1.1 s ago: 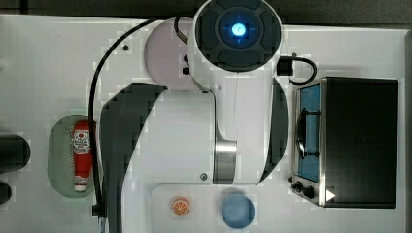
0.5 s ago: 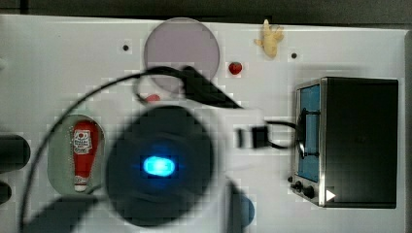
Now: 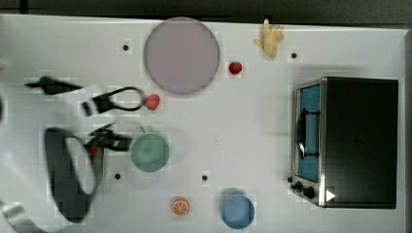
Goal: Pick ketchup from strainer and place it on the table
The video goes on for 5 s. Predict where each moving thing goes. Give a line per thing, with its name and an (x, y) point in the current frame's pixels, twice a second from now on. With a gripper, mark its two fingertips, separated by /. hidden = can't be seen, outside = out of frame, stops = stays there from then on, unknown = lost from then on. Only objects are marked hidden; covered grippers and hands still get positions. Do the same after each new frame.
red ketchup bottle: (84, 153) (84, 153) (84, 153) (84, 153) (82, 151) (81, 149) (85, 146) hidden hidden hidden (217, 139)
gripper: (121, 140)/(83, 128) (73, 150)/(35, 148) (80, 142)/(46, 141) (91, 156)/(62, 154) (98, 153)/(72, 151) (91, 151)/(71, 150) (91, 153)/(68, 149) (97, 119)/(71, 112) (192, 105)/(172, 93) (244, 139)/(228, 125) (232, 142)/(215, 129)

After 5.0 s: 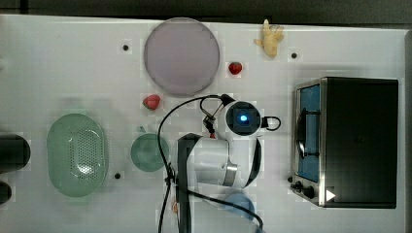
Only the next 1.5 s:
gripper: (232, 142)/(213, 128) (228, 146)/(206, 131) (239, 118)/(211, 98) (253, 119)/(217, 83)

